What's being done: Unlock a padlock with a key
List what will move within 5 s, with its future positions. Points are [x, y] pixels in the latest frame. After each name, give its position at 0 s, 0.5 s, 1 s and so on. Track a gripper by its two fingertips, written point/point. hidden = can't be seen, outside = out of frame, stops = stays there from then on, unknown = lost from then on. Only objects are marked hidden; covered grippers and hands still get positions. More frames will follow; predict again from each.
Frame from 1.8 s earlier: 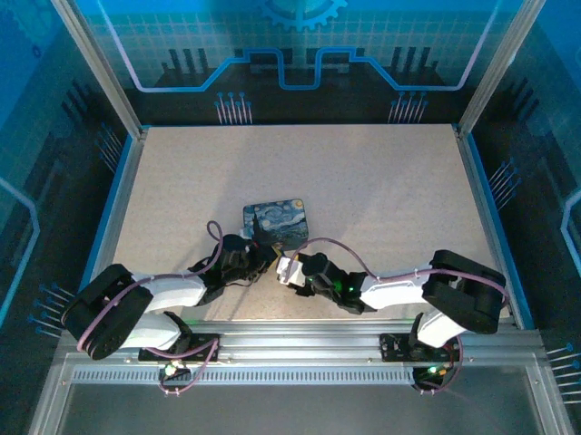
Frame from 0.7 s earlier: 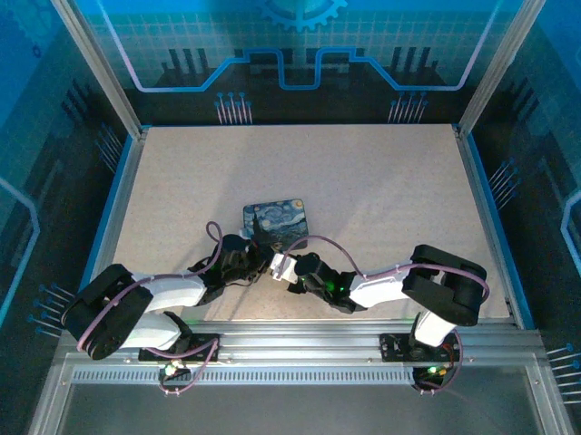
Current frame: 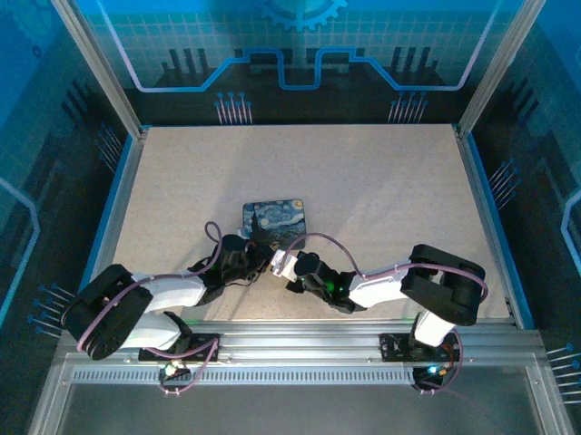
robot's left gripper: [275, 249]/[275, 249] [275, 249]/[275, 249] [273, 248]/[273, 248] [269, 252]/[274, 245] [249, 248]/[260, 239] [234, 239]/[249, 229] [230, 240]/[245, 229] [224, 242]/[243, 228] [232, 239]/[250, 227] [234, 241]/[249, 232] [238, 243]/[253, 234]
robot's right gripper: [286, 258]/[286, 258] [285, 257]/[285, 256] [284, 255]/[284, 255] [287, 255]/[287, 255] [292, 260]/[292, 260] [290, 262]/[291, 262] [291, 261]/[293, 261] [296, 255]/[301, 255] [287, 246]/[294, 245] [285, 238]/[293, 238] [287, 232]/[296, 231]

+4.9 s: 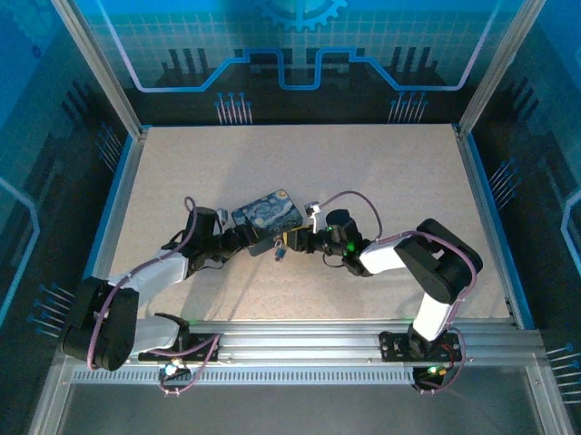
small blue padlock with key: [280, 251] [279, 251] [279, 251] [279, 251] [279, 251] [281, 250] [283, 247] [287, 244] [299, 244] [312, 239] [334, 251]
robot's left gripper: [239, 243]/[253, 234] [238, 244]/[253, 235] [238, 244]/[253, 235] [238, 244]/[253, 235] [238, 245]/[253, 235] [238, 247]/[253, 238] [243, 253]/[258, 244] [243, 254]/[259, 244] [235, 250]/[254, 240] [219, 240]/[244, 231] [214, 240]/[241, 229]
robot's right gripper: [287, 231]/[295, 230] [288, 243]/[296, 242] [284, 242]/[290, 242] [281, 242]/[284, 242] [283, 242]/[283, 242] [286, 241]/[286, 241] [289, 239]/[289, 239] [292, 237]/[292, 237] [304, 237]/[304, 237] [316, 232]/[316, 232] [340, 240]/[340, 240]

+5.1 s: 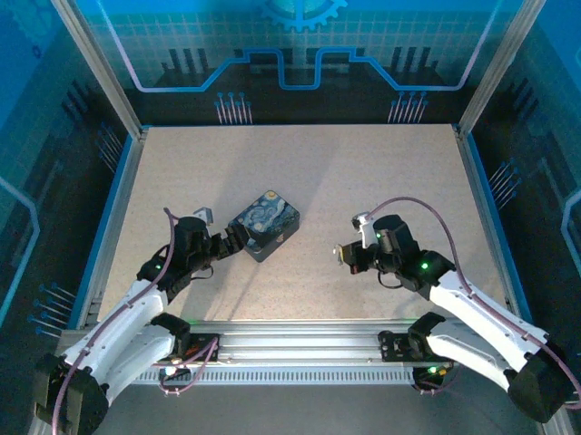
small blue padlock with key: [339, 254] [343, 266] [345, 274] stops
robot's left gripper: [214, 240]/[241, 229] [214, 239]/[240, 229] [214, 239]/[240, 229] [213, 240]/[240, 230] [214, 240]/[240, 230] [199, 226]/[228, 215] [174, 213]/[206, 202] [168, 207]/[202, 200] [177, 209]/[210, 205] [183, 204]/[215, 202] [187, 206]/[217, 205]
robot's right gripper: [345, 247]/[345, 247] [352, 263]/[352, 263] [346, 267]/[346, 267] [341, 267]/[342, 267] [340, 266]/[343, 265] [343, 246]/[354, 244] [368, 216]/[394, 216] [387, 206]/[420, 210] [386, 206]/[418, 208] [381, 205]/[412, 204] [380, 202]/[411, 201]

